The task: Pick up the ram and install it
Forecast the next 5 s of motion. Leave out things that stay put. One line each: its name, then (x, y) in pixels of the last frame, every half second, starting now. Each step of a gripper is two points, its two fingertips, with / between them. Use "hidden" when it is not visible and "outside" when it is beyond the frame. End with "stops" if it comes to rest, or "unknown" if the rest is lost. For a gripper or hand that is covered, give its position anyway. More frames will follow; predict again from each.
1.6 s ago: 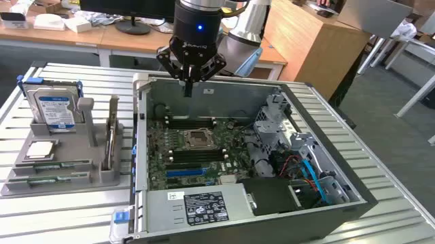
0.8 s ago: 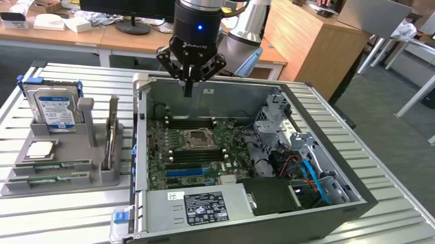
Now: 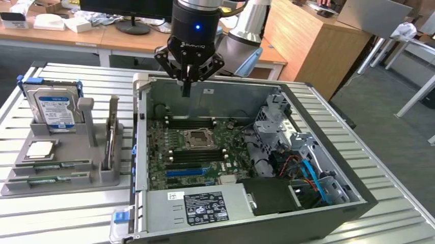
black two-finger gripper: (184, 96)/(188, 96) (181, 96)/(185, 96) (179, 96)/(182, 96) (176, 96)/(179, 96) (173, 96)/(177, 96) (169, 96)/(173, 96) (165, 96)/(168, 96) (160, 95)/(164, 95) (155, 95)/(159, 95) (151, 95)/(155, 95) (146, 95)/(149, 95)

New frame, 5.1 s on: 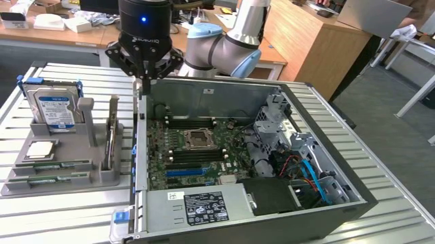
black two-finger gripper: (145, 95)/(148, 95) (140, 95)/(143, 95) (134, 95)/(139, 95) (129, 95)/(133, 95) (124, 94)/(128, 94) (118, 94)/(122, 94) (113, 94)/(117, 94) (107, 94)/(111, 94) (101, 94)/(105, 94) (96, 94)/(100, 94) (88, 93)/(92, 93)

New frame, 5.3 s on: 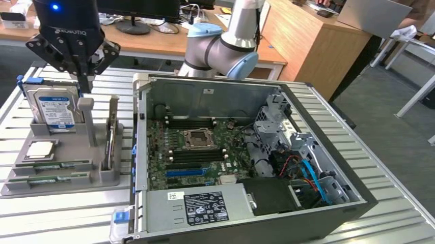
black two-finger gripper: (84, 93)/(88, 93) (78, 93)/(82, 93) (72, 93)/(76, 93) (66, 92)/(70, 92) (60, 92)/(65, 92) (55, 92)/(59, 92) (50, 92)/(54, 92) (45, 92)/(49, 92) (39, 91)/(43, 91) (34, 91)/(38, 91) (31, 91)/(35, 91)

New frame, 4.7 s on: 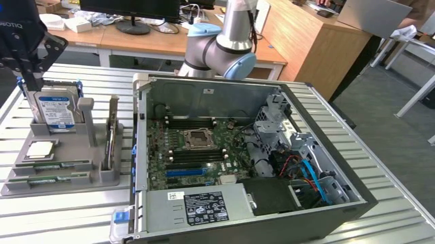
black two-finger gripper: (33, 91)/(37, 91) (30, 91)/(34, 91) (28, 91)/(32, 91) (27, 92)/(31, 92) (26, 93)/(30, 93) (25, 94)/(29, 94) (24, 95)/(29, 95) stops

